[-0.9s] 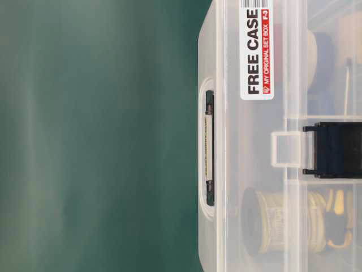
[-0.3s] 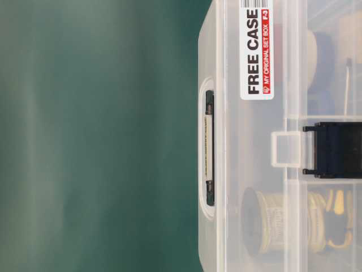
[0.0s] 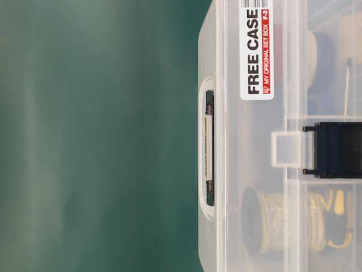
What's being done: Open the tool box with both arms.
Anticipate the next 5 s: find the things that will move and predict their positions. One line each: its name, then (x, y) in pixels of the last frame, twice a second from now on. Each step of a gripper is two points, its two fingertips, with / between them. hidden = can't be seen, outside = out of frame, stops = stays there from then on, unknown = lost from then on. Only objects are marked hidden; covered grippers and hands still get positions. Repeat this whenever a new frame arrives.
translucent plastic toolbox lid: (242, 145) (242, 145) (242, 145) (229, 144) (206, 143) (188, 142) (178, 142) (175, 142) (178, 143) (186, 143) (193, 144)
left gripper: outside outside outside outside outside outside (143, 12)/(147, 10) (144, 23)/(150, 23) (153, 35)/(160, 34) (156, 23)/(162, 22) (158, 11)/(163, 10)
right gripper: outside outside outside outside outside outside outside (173, 268)/(180, 267) (175, 256)/(182, 256) (170, 258)/(177, 259) (166, 261)/(172, 262)

